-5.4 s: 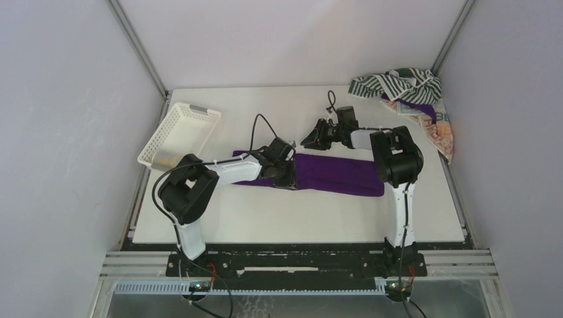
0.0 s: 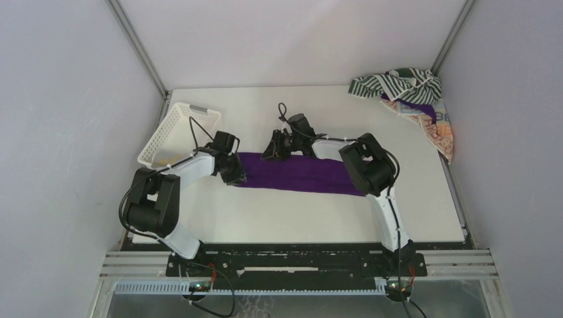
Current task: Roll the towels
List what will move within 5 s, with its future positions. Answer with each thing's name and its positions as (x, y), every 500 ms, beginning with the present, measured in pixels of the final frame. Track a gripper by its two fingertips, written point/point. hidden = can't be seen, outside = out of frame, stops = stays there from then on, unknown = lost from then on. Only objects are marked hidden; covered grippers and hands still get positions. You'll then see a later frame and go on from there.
robot's left gripper: (240, 182)/(245, 180) (240, 185)/(245, 182) (246, 182)/(253, 179) (289, 175)/(295, 174) (298, 186)/(303, 186) (293, 192)/(300, 192) (275, 173)/(285, 172) (241, 175)/(251, 172) (235, 184)/(244, 180) (232, 184)/(244, 179) (245, 176)/(259, 173)
robot's right gripper: (262, 157)/(265, 158) (264, 154)/(267, 155) (286, 148)/(289, 150) (297, 154)/(300, 156) (299, 157)/(301, 159) (299, 154)/(301, 155) (319, 148)/(324, 149) (350, 177)/(357, 180) (355, 171)/(361, 175) (371, 167)/(380, 172) (374, 179)/(383, 183)

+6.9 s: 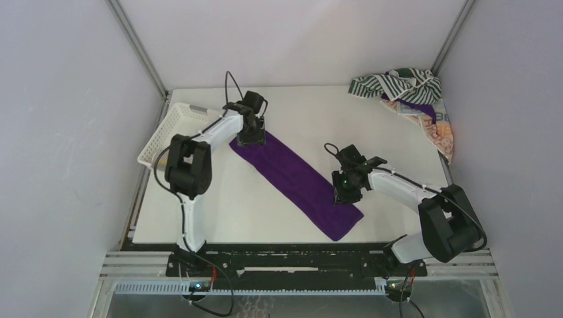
robot's left gripper: (247, 146)/(260, 145) (253, 145)/(265, 145) (253, 137)/(268, 138) (279, 177)/(294, 184) (297, 192)/(310, 203) (302, 193)/(315, 205) (318, 198)/(330, 209) (341, 208)/(350, 219) (341, 213)/(348, 224) (340, 215)/(347, 226) (343, 214)/(344, 216)
robot's right gripper: (335, 204)/(342, 204) (327, 210)/(334, 210) (333, 203)/(342, 203) (350, 217)/(361, 220) (352, 219)/(359, 222) (351, 217)/(351, 217) (349, 186)/(349, 187) (355, 191)/(356, 191) stops

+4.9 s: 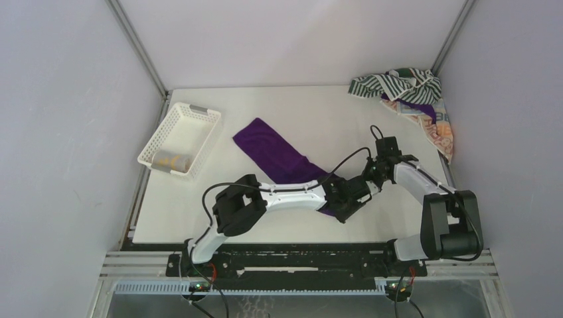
purple towel: (296, 170) (296, 170) (296, 170) (296, 170) (296, 170) (297, 170) (315, 184) (318, 187) (313, 180) (307, 177) (306, 177)
robot's left gripper: (342, 213)/(345, 217) (344, 214)/(344, 215) (345, 210)/(351, 217) (344, 212)/(350, 220) (343, 212)/(346, 216) (344, 214)/(344, 214) (374, 212)/(374, 212) (344, 194)/(344, 194) (312, 173)/(312, 173) (299, 166)/(299, 166) (289, 167)/(289, 167)
robot's right gripper: (356, 188)/(356, 188) (357, 190)/(357, 190) (357, 190)/(357, 190) (357, 190)/(357, 190) (357, 190)/(357, 190) (362, 188)/(362, 188) (383, 184)/(383, 184) (367, 167)/(367, 167) (335, 143)/(335, 143) (316, 135)/(317, 135) (306, 136)/(306, 136)

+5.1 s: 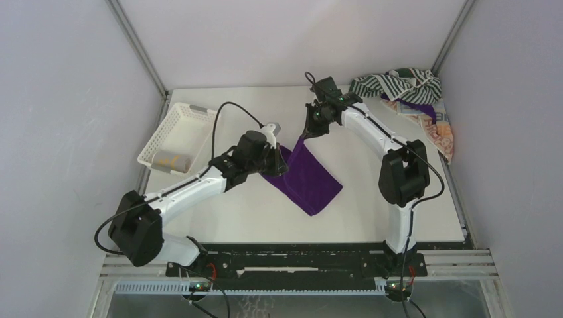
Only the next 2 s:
robot's left gripper: (288, 168)/(288, 168) (286, 170)/(286, 170) (278, 171)/(278, 171) (274, 172)/(274, 172) (273, 170)/(273, 170)
robot's right gripper: (305, 136)/(305, 136) (301, 139)/(301, 139) (297, 140)/(298, 140) (293, 142)/(293, 143) (290, 141)/(291, 141)

